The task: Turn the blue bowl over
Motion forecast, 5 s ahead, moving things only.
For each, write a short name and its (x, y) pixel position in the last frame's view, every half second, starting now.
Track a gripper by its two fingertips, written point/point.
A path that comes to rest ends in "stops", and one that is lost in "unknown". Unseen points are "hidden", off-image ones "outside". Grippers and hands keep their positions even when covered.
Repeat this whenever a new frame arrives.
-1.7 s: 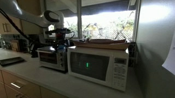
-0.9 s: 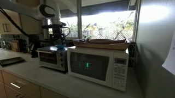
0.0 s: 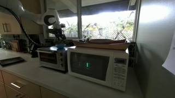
blue bowl: (60, 47) (61, 47) (61, 47) (61, 46) (58, 44) (53, 43) (56, 42) (58, 41) (59, 41) (58, 41) (55, 42)
gripper: (65, 42)/(60, 41) (66, 46)/(61, 45) (65, 48)/(63, 47) (66, 47)/(66, 47) (63, 43)/(63, 43) (58, 41)/(58, 41) (60, 39)/(60, 39) (62, 35)/(62, 35) (61, 36)/(61, 36) (60, 37)/(60, 37) (57, 38)/(57, 38)

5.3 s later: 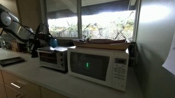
gripper: (56, 39)/(56, 39) (54, 40)/(54, 40) (54, 40)/(54, 40) (54, 40)/(54, 40) (54, 39)/(54, 40) (53, 39)/(53, 42) (55, 37)/(54, 43) (57, 39)/(54, 45) (58, 40)/(53, 45) (57, 41)/(52, 45) (57, 42)/(51, 46)

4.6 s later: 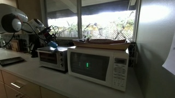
gripper: (57, 41)/(52, 45) (57, 43)/(51, 46) (57, 44)/(50, 47) (56, 44)/(50, 46) (55, 45)/(48, 46) (56, 44)/(49, 45) (58, 41)/(53, 43) (59, 39)/(53, 40) (56, 35)/(49, 36) (54, 36)/(47, 37) (53, 38)/(45, 39)

